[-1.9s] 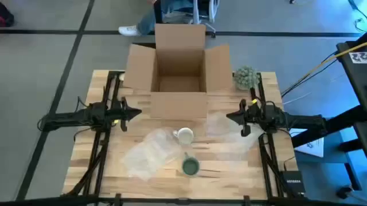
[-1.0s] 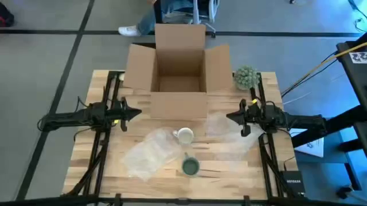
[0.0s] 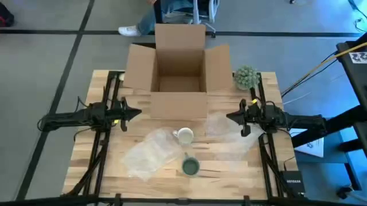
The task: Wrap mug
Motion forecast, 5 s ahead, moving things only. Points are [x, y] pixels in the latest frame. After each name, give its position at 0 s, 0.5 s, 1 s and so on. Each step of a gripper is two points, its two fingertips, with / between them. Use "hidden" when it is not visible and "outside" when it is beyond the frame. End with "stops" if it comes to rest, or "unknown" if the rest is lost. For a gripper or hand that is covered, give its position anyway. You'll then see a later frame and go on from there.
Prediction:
large bubble wrap sheet: [232, 138] [232, 138] [232, 138] [232, 138] [232, 138] [232, 138] [232, 138] [232, 139] [232, 139] [227, 141] [220, 142]
right gripper: [227, 115]/[227, 116] [227, 115]/[227, 116] [226, 115]/[226, 116] [226, 116]/[226, 117] [225, 117]/[225, 118] [225, 124]/[225, 128] [227, 128]/[228, 137] [230, 128]/[231, 137] [230, 131]/[231, 134] [226, 133]/[226, 134] [231, 138]/[230, 140]

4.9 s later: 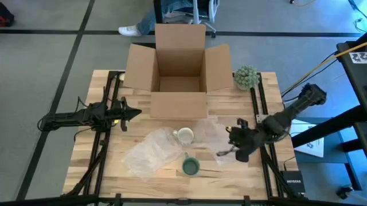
large bubble wrap sheet: [220, 141] [222, 148] [226, 151] [229, 155] [233, 158] [234, 158] [234, 158] [234, 158] [233, 158] [231, 158] [229, 159]
right gripper: [229, 135]/[229, 137] [237, 151]/[237, 152] [235, 148]/[235, 151] [234, 146]/[233, 149] [232, 143]/[231, 148] [231, 135]/[227, 143] [230, 135]/[227, 141] [230, 136]/[227, 139] [228, 137]/[226, 139] [225, 139]/[223, 141] [220, 140]/[218, 143]

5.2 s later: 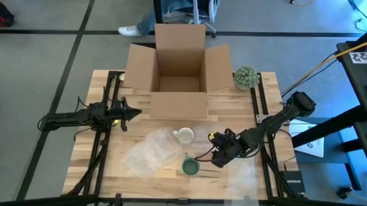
left gripper: [142, 110]/[142, 112] [142, 110]/[142, 112] [140, 107]/[140, 109] [140, 107]/[140, 108] [162, 129]/[162, 130] [185, 148]/[185, 149] [177, 129]/[178, 130] [168, 123]/[169, 125] [177, 141]/[178, 143] [191, 152]/[191, 154] [193, 153]/[193, 154]
right gripper: [217, 141]/[216, 145] [223, 142]/[220, 148] [231, 149]/[229, 152] [232, 151]/[231, 152] [232, 150]/[231, 152] [233, 151]/[232, 152] [232, 150]/[230, 152] [231, 150]/[230, 152] [231, 150]/[230, 151] [227, 144]/[225, 149] [224, 139]/[221, 146]

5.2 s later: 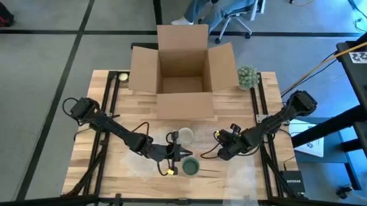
white patterned mug: [184, 136] [184, 136] [184, 136] [184, 136] [183, 137] [182, 137] [181, 137] [181, 137] [181, 138] [178, 138] [176, 139]
large bubble wrap sheet: [229, 159] [225, 160] [222, 160] [219, 161] [216, 162] [216, 162] [218, 161] [221, 160] [225, 159] [228, 158] [230, 158]
left gripper: [193, 153]/[193, 154] [194, 148]/[194, 149] [196, 144]/[196, 146] [197, 138]/[197, 145] [201, 136]/[200, 142] [200, 140]/[200, 141] [200, 139]/[200, 140] [200, 139]/[200, 140] [199, 139]/[198, 140] [194, 142]/[194, 144] [192, 146]/[191, 148]
right gripper: [224, 137]/[220, 145] [215, 143]/[213, 148] [207, 148]/[207, 150] [206, 149]/[206, 151] [206, 149]/[205, 151] [212, 146]/[211, 150] [220, 142]/[218, 148] [225, 143]/[223, 146] [234, 141]/[233, 143] [244, 136]/[243, 138] [242, 135]/[241, 138]

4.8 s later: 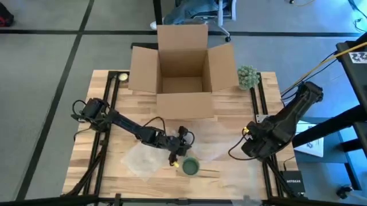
green mug: [190, 165] [190, 165] [190, 165] [190, 165] [190, 165] [190, 165] [191, 165] [191, 165] [192, 164] [206, 162] [230, 160]
left gripper: [192, 146]/[191, 148] [192, 147]/[191, 148] [192, 147]/[192, 149] [185, 143]/[184, 147] [172, 139]/[172, 145] [168, 142]/[170, 147] [165, 145]/[167, 149] [161, 151]/[162, 154] [156, 157]/[158, 160] [162, 158]/[163, 163] [174, 155]/[175, 165]
right gripper: [247, 134]/[246, 136] [234, 137]/[233, 140] [226, 138]/[224, 143] [226, 138]/[222, 145] [227, 138]/[223, 145] [227, 138]/[223, 145] [222, 142]/[218, 149] [210, 152]/[207, 158] [197, 161]/[196, 167] [206, 164]/[205, 169] [228, 163]/[227, 167]

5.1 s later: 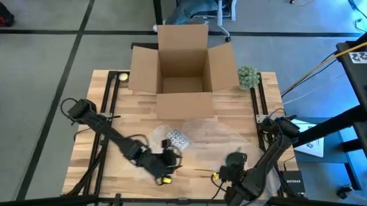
green mug: [235, 160] [232, 161] [230, 163] [229, 152] [229, 139] [235, 149] [227, 149] [224, 149] [225, 153] stops
large bubble wrap sheet: [235, 160] [231, 161] [228, 163] [230, 163] [233, 163] [234, 164] [228, 165] stops
left gripper: [177, 154]/[178, 165] [181, 147]/[182, 154] [186, 139]/[186, 142] [180, 141]/[180, 144] [171, 145]/[172, 149] [167, 147]/[169, 152] [167, 147]/[169, 152] [169, 147]/[170, 151] [170, 146]/[172, 151] stops
right gripper: [233, 163]/[232, 166] [232, 164]/[230, 167] [230, 165]/[229, 169] [229, 155]/[228, 158] [228, 142]/[226, 145] [233, 151]/[231, 155] [226, 152]/[224, 156] [222, 152]/[221, 156] [225, 155]/[223, 159] [231, 155]/[227, 162] [235, 154]/[229, 164]

